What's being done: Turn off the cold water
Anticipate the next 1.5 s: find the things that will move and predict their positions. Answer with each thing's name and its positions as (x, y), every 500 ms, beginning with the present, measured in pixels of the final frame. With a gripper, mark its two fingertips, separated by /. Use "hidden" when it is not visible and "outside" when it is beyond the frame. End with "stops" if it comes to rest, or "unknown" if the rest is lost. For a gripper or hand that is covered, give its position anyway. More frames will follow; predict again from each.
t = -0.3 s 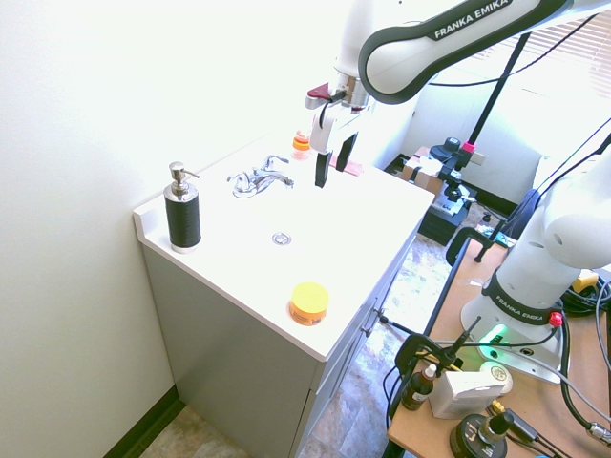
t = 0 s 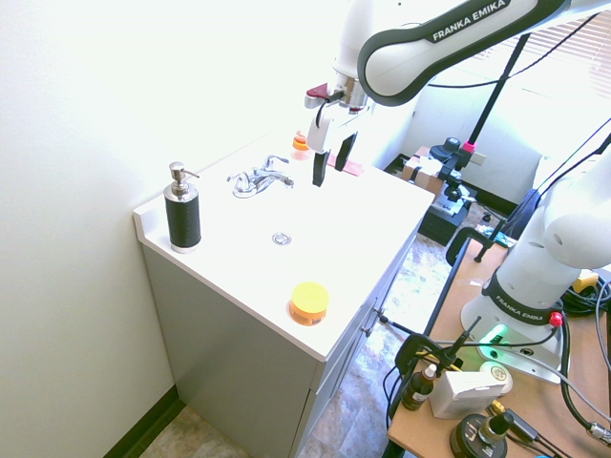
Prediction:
robot gripper: (317, 185)/(339, 170) (288, 168)/(313, 156) (278, 165)/(303, 152) (283, 165)/(308, 152)

